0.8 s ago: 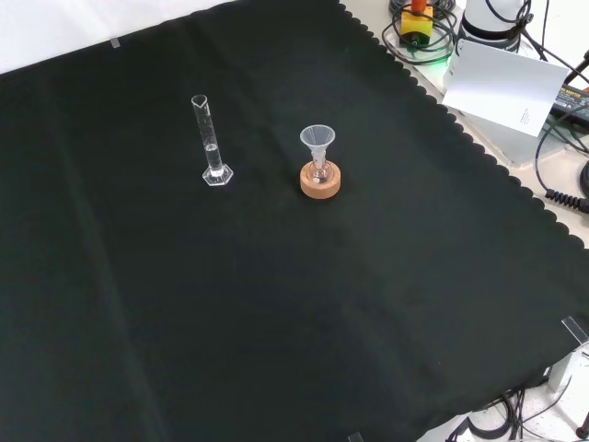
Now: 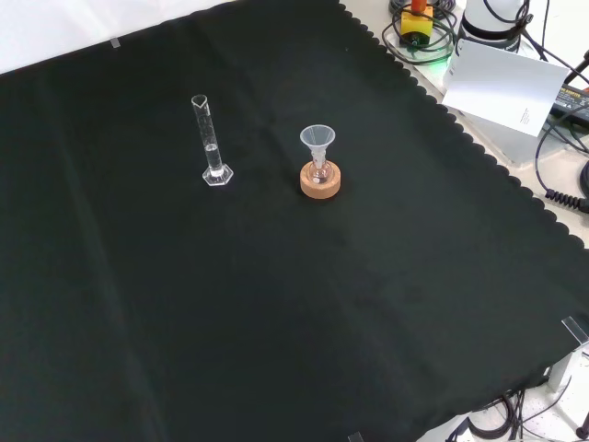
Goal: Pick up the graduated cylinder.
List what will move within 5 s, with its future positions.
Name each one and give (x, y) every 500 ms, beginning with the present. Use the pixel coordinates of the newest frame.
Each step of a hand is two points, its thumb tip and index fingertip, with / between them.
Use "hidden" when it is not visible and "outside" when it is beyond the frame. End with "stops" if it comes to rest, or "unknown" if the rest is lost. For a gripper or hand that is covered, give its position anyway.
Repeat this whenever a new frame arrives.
robot hand: outside outside outside outside (218, 44)/(162, 34) (208, 21)/(156, 8) outside (217, 42)/(168, 33) (226, 75)/(177, 69) (224, 93)/(176, 89) (223, 111)/(175, 109)

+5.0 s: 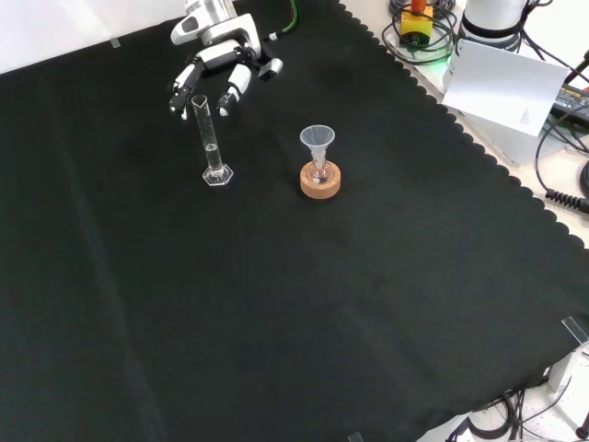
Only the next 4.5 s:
robot hand: (223, 111)/(175, 109) (225, 122)/(177, 119) (227, 133)/(179, 130) (227, 139)/(180, 139) (226, 143)/(183, 144) (225, 146)/(184, 147) (222, 142)/(183, 144) (220, 141)/(186, 143) (220, 141)/(193, 143) (221, 134)/(196, 135)

